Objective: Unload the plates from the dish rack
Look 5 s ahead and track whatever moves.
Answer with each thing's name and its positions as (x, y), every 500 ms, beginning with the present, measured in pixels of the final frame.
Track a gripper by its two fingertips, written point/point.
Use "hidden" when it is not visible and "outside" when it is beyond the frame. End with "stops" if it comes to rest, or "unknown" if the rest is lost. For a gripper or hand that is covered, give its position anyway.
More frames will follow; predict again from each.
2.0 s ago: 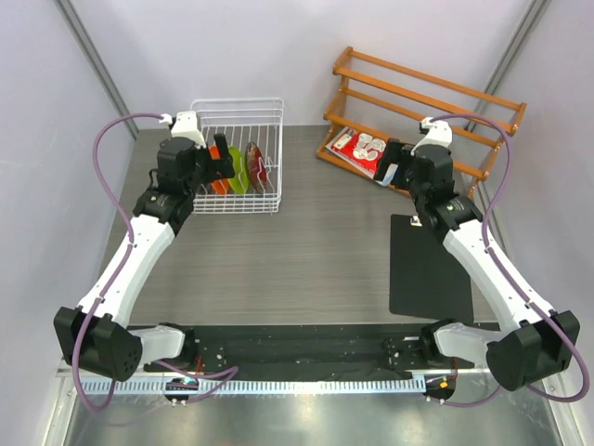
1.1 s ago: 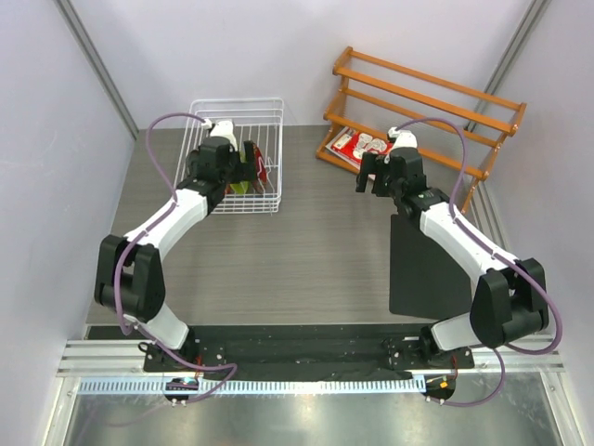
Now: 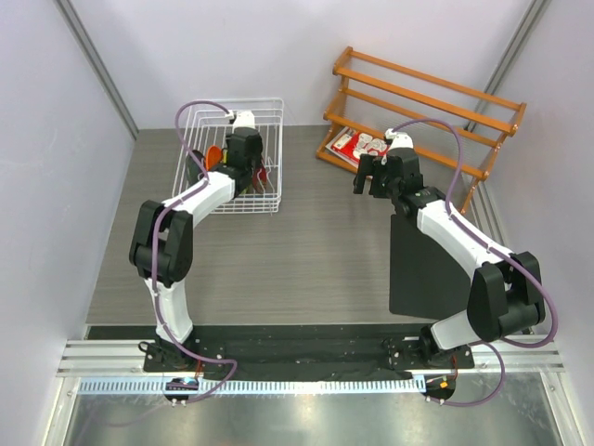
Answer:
red floral plate: (256, 167) (256, 167) (256, 167) hidden (269, 166) (301, 185) (317, 185) (326, 190) (344, 192) (350, 212) (348, 234)
robot's left gripper: (241, 155)/(253, 154) (245, 157)/(246, 157) (247, 156)/(247, 156) (243, 152)/(243, 152) (252, 141)/(252, 141) (289, 180)/(290, 180) (303, 174)/(304, 174) (306, 179)/(307, 179) (298, 181)/(316, 177) (251, 171)/(281, 169) (228, 176)/(261, 173)
robot's right gripper: (355, 181)/(385, 183) (355, 181)/(385, 183) (355, 181)/(385, 183) (355, 181)/(384, 184) (348, 180)/(376, 181) (333, 179)/(357, 182) (335, 188)/(349, 192) (337, 195)/(341, 197) (353, 198)/(353, 198) (369, 216)/(370, 217) (365, 239)/(366, 240)

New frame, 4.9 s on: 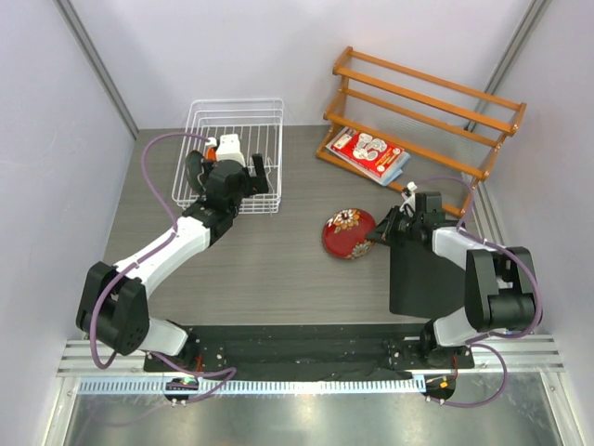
lime green plate: hidden hidden hidden (237, 170) (237, 170) (239, 170) (239, 170) (235, 162) (272, 161) (312, 186) (321, 188)
robot's left gripper: (230, 176)/(262, 173) (228, 182)/(260, 179) (223, 176)/(256, 173) (214, 170)/(241, 165) (225, 160)/(239, 157) (228, 160)/(230, 159) (228, 161)/(229, 161) (220, 152)/(221, 152) (250, 152)/(251, 152) (292, 181)/(292, 181) (300, 181)/(300, 181)
robot's right gripper: (367, 237)/(368, 237) (363, 242)/(369, 245) (371, 234)/(388, 240) (376, 221)/(393, 226) (375, 221)/(392, 227) (374, 222)/(391, 227) (373, 222)/(391, 227) (373, 214)/(390, 219) (358, 199)/(374, 203) (339, 193)/(350, 197) (339, 195)/(340, 196)

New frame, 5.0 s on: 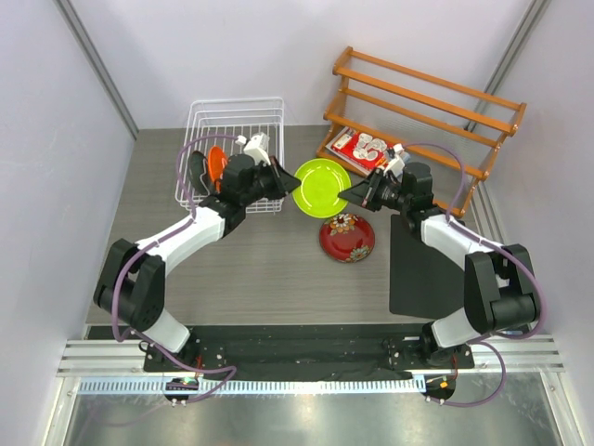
lime green plate: (321, 188) (347, 207) (351, 229) (350, 234) stops
orange plate: (218, 170) (218, 170) (218, 170) (218, 170) hidden (218, 170) hidden (220, 170) hidden (254, 162) (305, 189)
robot's left gripper: (300, 181)/(300, 181) (264, 182)/(293, 180) (228, 177)/(261, 174) (221, 178)/(254, 175) (210, 178)/(243, 173) (199, 174)/(228, 168) (209, 164)/(224, 160) (212, 165)/(212, 165) (206, 156)/(207, 156) (234, 155)/(235, 154) (292, 186)/(293, 186)
robot's right gripper: (340, 195)/(340, 195) (366, 214)/(366, 214) (370, 234)/(371, 235) (362, 237)/(374, 242) (370, 232)/(387, 237) (372, 232)/(389, 237) (372, 234)/(388, 239) (372, 235)/(387, 239) (370, 235)/(385, 239) (361, 218)/(376, 222) (343, 197)/(354, 201)

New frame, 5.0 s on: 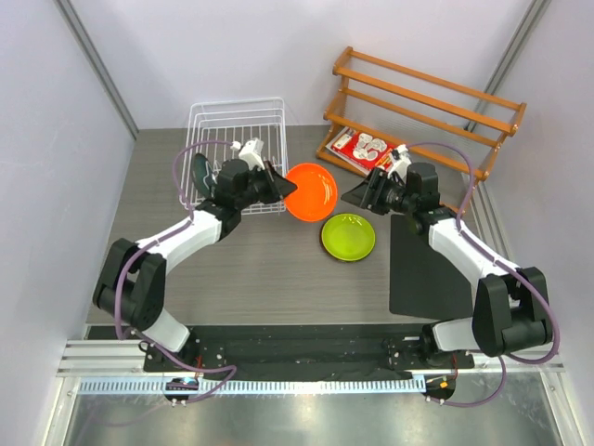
orange plate: (310, 192) (322, 196) (325, 199) (348, 218) (351, 229) (351, 234) stops
robot's left gripper: (294, 185)/(295, 185) (309, 188)/(310, 188) (306, 192)/(318, 189) (254, 177)/(284, 176) (218, 178)/(251, 175) (200, 180)/(232, 174) (191, 178)/(222, 170) (188, 177)/(214, 169) (190, 175)/(209, 168) (192, 174)/(199, 171) (196, 175)/(198, 174)
robot's right gripper: (343, 197)/(354, 201) (340, 200)/(347, 203) (343, 204)/(343, 205) (367, 222)/(368, 223) (367, 232)/(369, 233) (366, 230)/(382, 235) (375, 226)/(394, 231) (374, 229)/(392, 234) stops

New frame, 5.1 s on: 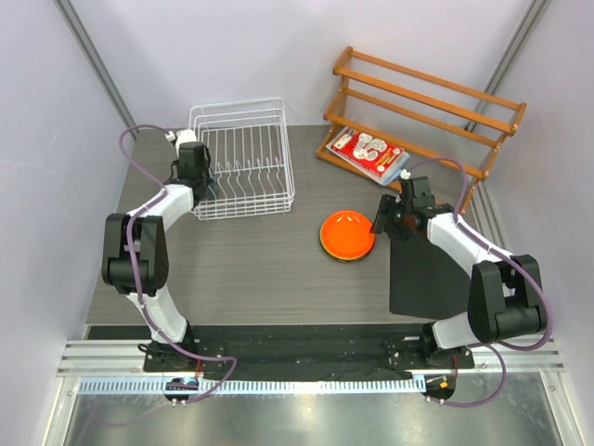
dark teal plate: (205, 177) (198, 162) (228, 154) (293, 182) (315, 192) (322, 198) (334, 210) (355, 222) (353, 230) (357, 235) (354, 236)
robot's left gripper: (195, 176)/(198, 175) (185, 158)/(187, 157) (217, 155)/(220, 154) (282, 181)/(284, 181) (302, 191)/(304, 190) (308, 192)/(310, 191) (284, 191)/(310, 190) (247, 190)/(278, 188) (235, 193)/(267, 190) stops
robot's right gripper: (371, 230)/(389, 235) (369, 230)/(387, 235) (360, 216)/(376, 220) (341, 202)/(355, 206) (331, 201)/(344, 205) (334, 201)/(335, 202) (354, 208)/(356, 209) (369, 226)/(372, 227) (361, 233)/(366, 235) (358, 227)/(384, 234) (381, 211)/(412, 219)

